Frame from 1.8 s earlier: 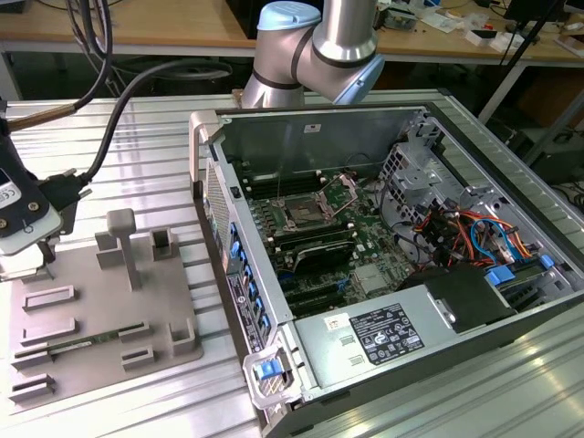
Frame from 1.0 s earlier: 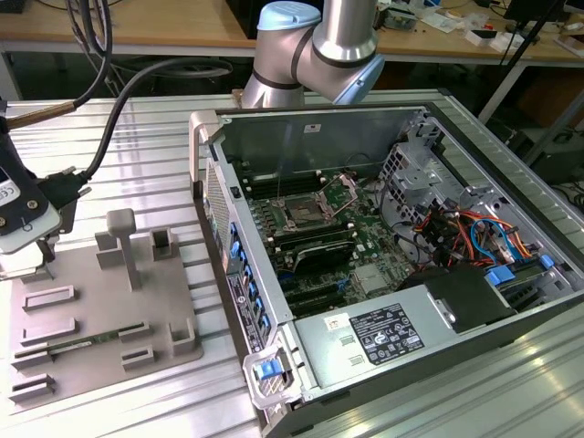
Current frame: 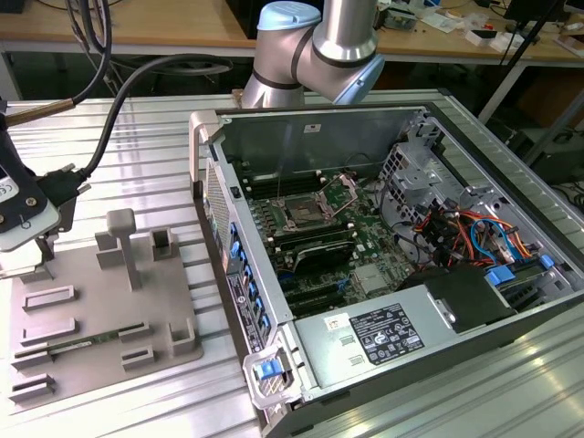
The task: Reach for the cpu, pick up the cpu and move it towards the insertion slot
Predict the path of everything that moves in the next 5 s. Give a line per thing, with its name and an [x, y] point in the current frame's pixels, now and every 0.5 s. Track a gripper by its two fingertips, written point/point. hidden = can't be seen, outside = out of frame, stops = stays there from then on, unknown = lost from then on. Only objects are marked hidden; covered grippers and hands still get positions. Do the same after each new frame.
square silver CPU: [16, 256] [16, 256] [14, 255] [12, 252] [10, 248] [9, 246] [7, 244] [5, 242] [4, 240] stops
gripper: [49, 256]/outside [49, 256]/outside [48, 254]/outside [46, 251]/outside [44, 248]/outside [43, 246]/outside [42, 244]/outside [41, 241]/outside [39, 239]/outside stops

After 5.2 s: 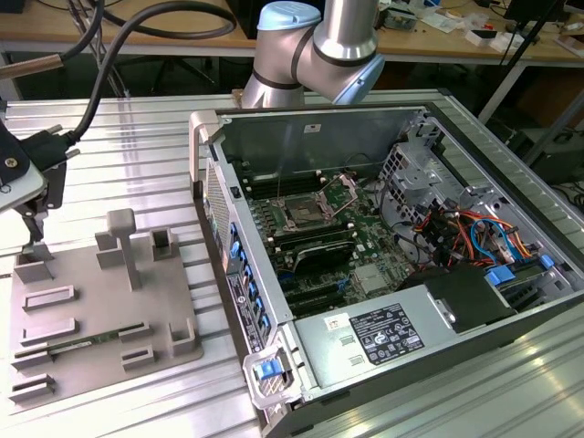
square silver CPU: [2, 236] [1, 236] [1, 235] [1, 234] [1, 233] [0, 233] [0, 232] [0, 231] [0, 230] [0, 225] [0, 220]
gripper: [38, 237]/outside [37, 236]/outside [37, 235]/outside [37, 235]/outside [36, 234]/outside [36, 233]/outside [35, 232]/outside [35, 232]/outside [34, 231]/outside [33, 229]/outside [29, 221]/outside

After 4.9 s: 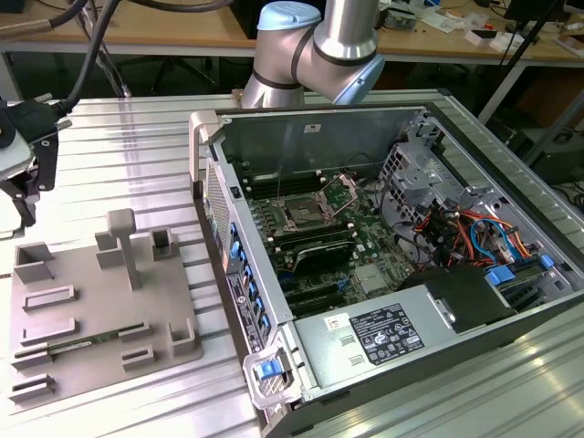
square silver CPU: [0, 221] [0, 217] [0, 212] [0, 208] [0, 204] [0, 203] [2, 202] [6, 202] [9, 201] [13, 201] [15, 200]
gripper: [30, 223]/outside [26, 216]/outside [22, 209]/outside [21, 208]/outside [24, 208]/outside [31, 207]/outside [41, 205]/outside [47, 205]/outside [49, 204]/outside stops

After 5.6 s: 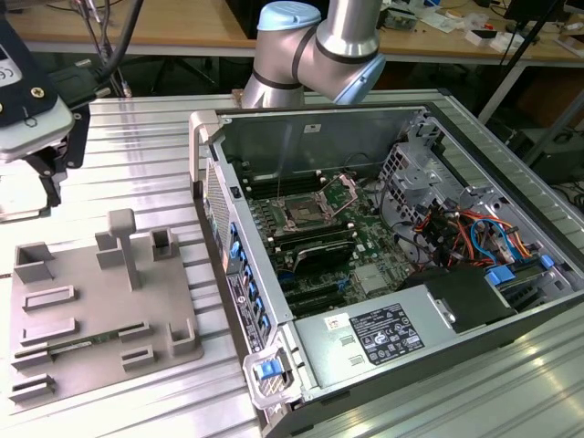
square silver CPU: [17, 200] [19, 200] [20, 200] [22, 200] [27, 199] [35, 198] [45, 196] [53, 195] [51, 194] [50, 191] [50, 189]
gripper: [55, 204]/outside [56, 204]/outside [57, 203]/outside [58, 203]/outside [63, 203]/[3, 212] [71, 202]/[12, 211] [80, 200]/[22, 209] [86, 200]/[29, 208] [86, 198]/[28, 207] [84, 194]/[26, 203] [84, 193]/[25, 202]

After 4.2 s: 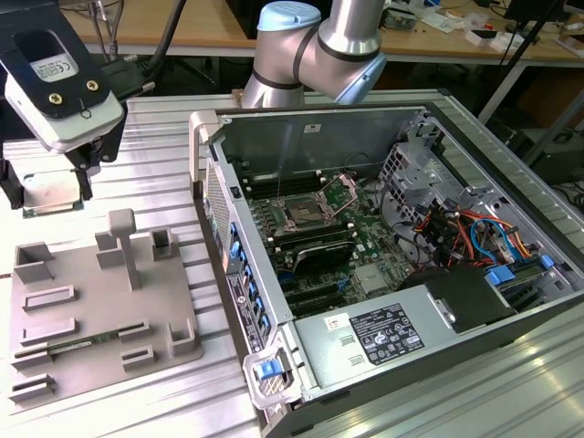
square silver CPU: [51, 193] [50, 190] [50, 188] [53, 188] [61, 187] [96, 183] [124, 179] [132, 179] [139, 178] [148, 177] [159, 176]
gripper: [85, 196]/[27, 205] [84, 193]/[25, 202] [84, 193]/[25, 202] [88, 193]/[30, 201] [95, 192]/[37, 200] [102, 191]/[45, 199] [154, 185]/[103, 192] [160, 184]/[110, 191] [166, 183]/[116, 191] [176, 182]/[127, 189] [185, 181]/[138, 188]

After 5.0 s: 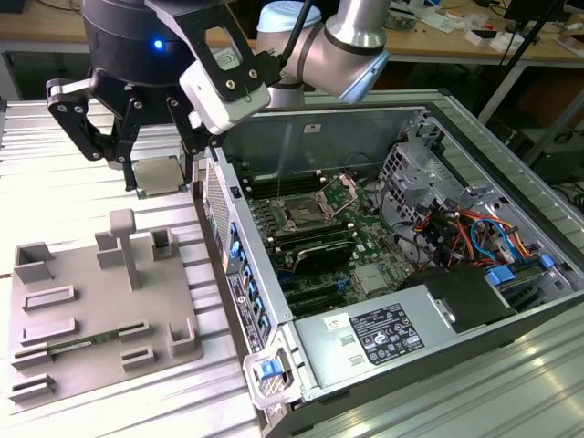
square silver CPU: [159, 176] [168, 175] [177, 174] [186, 173] [193, 172] [200, 172] [207, 171] [213, 170] [220, 170] [227, 169] [232, 168]
gripper: [185, 181]/[138, 188] [193, 180]/[146, 187] [201, 179]/[155, 186] [209, 178]/[163, 185] [215, 177]/[170, 184] [222, 177]/[178, 183] [228, 176]/[185, 182] [233, 175]/[190, 182] [240, 174]/[198, 181] [246, 174]/[205, 180] [251, 173]/[210, 179]

